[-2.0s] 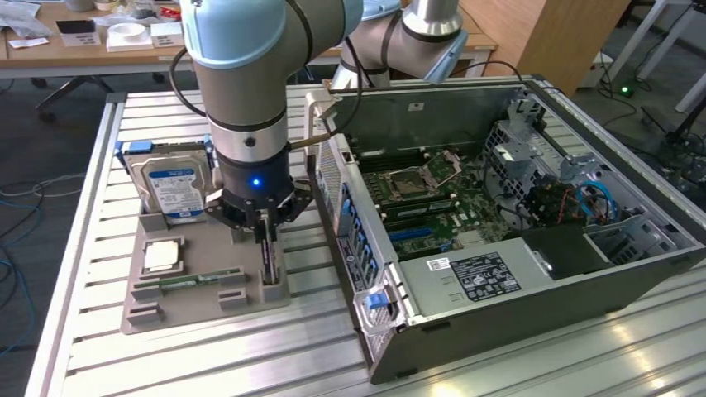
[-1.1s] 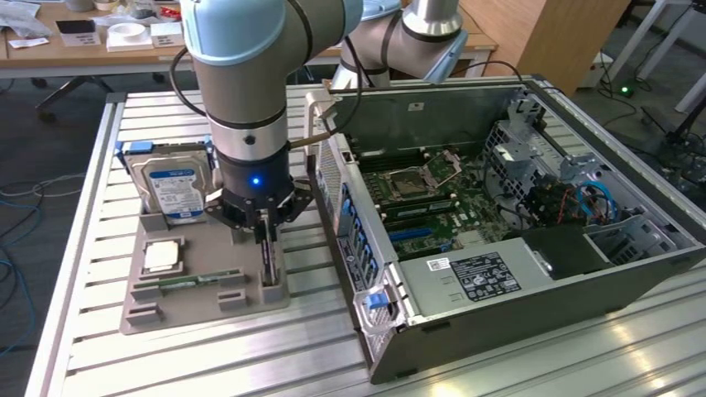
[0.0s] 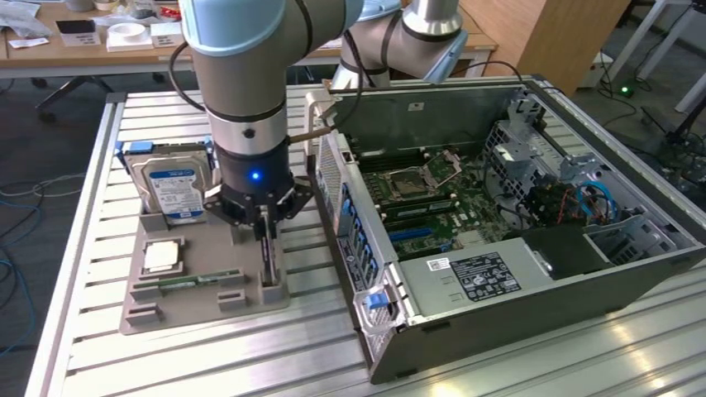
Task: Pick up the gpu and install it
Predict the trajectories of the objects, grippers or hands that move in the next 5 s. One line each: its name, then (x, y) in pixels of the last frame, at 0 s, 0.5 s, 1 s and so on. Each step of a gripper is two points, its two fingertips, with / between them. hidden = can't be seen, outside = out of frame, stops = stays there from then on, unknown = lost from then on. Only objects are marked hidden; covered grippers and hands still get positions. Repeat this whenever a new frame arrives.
graphics card: (267, 243) (266, 239) (265, 234) (265, 228) (264, 227) (264, 226) (264, 225) (263, 219) (263, 212) (262, 203) (261, 193)
gripper: (271, 235)/(259, 237) (271, 231)/(259, 233) (270, 228)/(258, 229) (270, 222)/(258, 224) (270, 221)/(257, 223) (270, 222)/(257, 223) (270, 220)/(257, 221) (269, 215)/(257, 217) (269, 207)/(256, 209) (268, 198)/(255, 200) (267, 188)/(253, 190)

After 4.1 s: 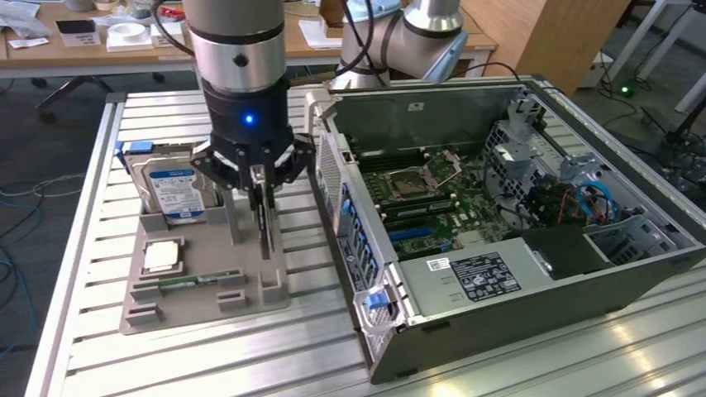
graphics card: (263, 211) (262, 201) (261, 191) (260, 181) (259, 171) (257, 160) (256, 150) (256, 141) (255, 132) stops
gripper: (269, 206)/(255, 207) (268, 196)/(254, 198) (267, 186)/(253, 187) (266, 176)/(252, 178) (265, 167)/(251, 168) (264, 156)/(249, 158) (264, 146)/(248, 147) (263, 137)/(247, 138) (262, 129)/(246, 130) stops

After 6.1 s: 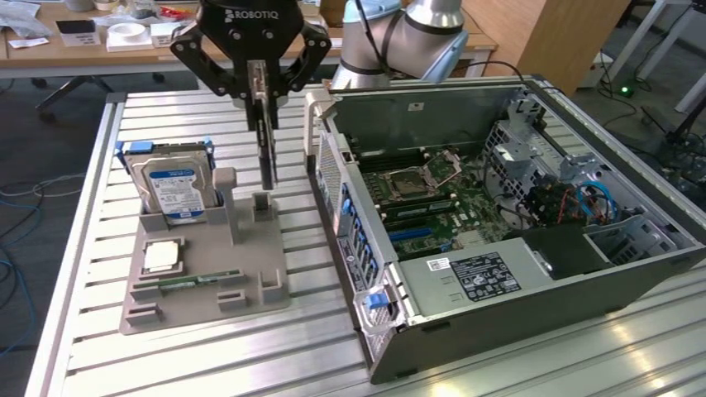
graphics card: (264, 129) (277, 127) (291, 126) (304, 125) (319, 124) (331, 122) (340, 122) (354, 122) (369, 121) (386, 120) (403, 119)
gripper: (269, 125)/(253, 126) (280, 124)/(264, 125) (293, 123)/(277, 124) (306, 122)/(291, 123) (320, 121)/(305, 122) (331, 120)/(317, 121) (339, 119)/(325, 120) (349, 118)/(335, 119) (365, 117)/(351, 118) (384, 116)/(370, 116) (402, 114)/(389, 115)

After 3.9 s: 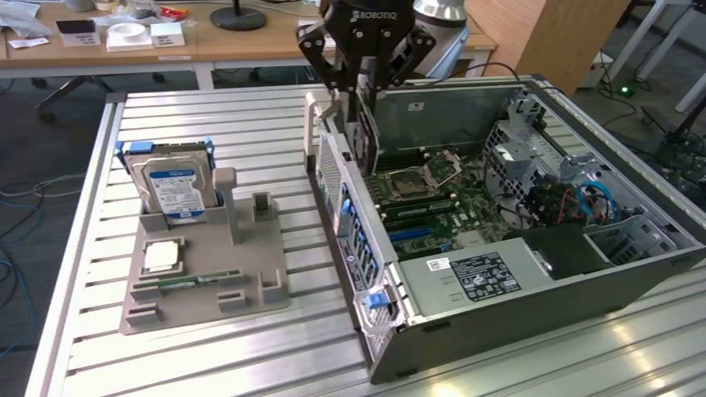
graphics card: (365, 121) (382, 120) (399, 119) (417, 119) (433, 117) (449, 116) (465, 114) (481, 113) (496, 111) (504, 110) (512, 108)
gripper: (361, 117)/(347, 118) (380, 116)/(366, 117) (398, 114)/(385, 115) (416, 113)/(403, 114) (433, 112)/(421, 112) (450, 110)/(438, 111) (466, 109)/(454, 109) (482, 107)/(471, 108) (497, 106)/(486, 107) (512, 105)/(501, 105) (526, 104)/(515, 104)

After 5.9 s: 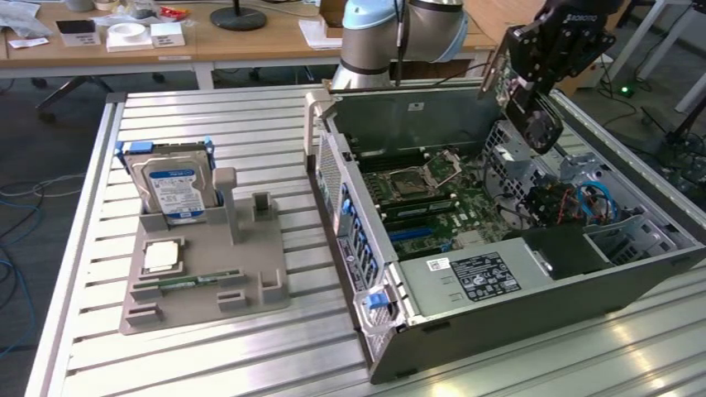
graphics card: (527, 106) (535, 105) (539, 105) (538, 109) (537, 112) (537, 115) (537, 117) stops
gripper: (533, 103)/(523, 104) (540, 102)/(530, 103) (545, 102)/(535, 103) (544, 105)/(534, 105) (541, 110)/(531, 111) (539, 115)/(528, 115) (542, 115)/(532, 116) (542, 119)/(532, 119) stops

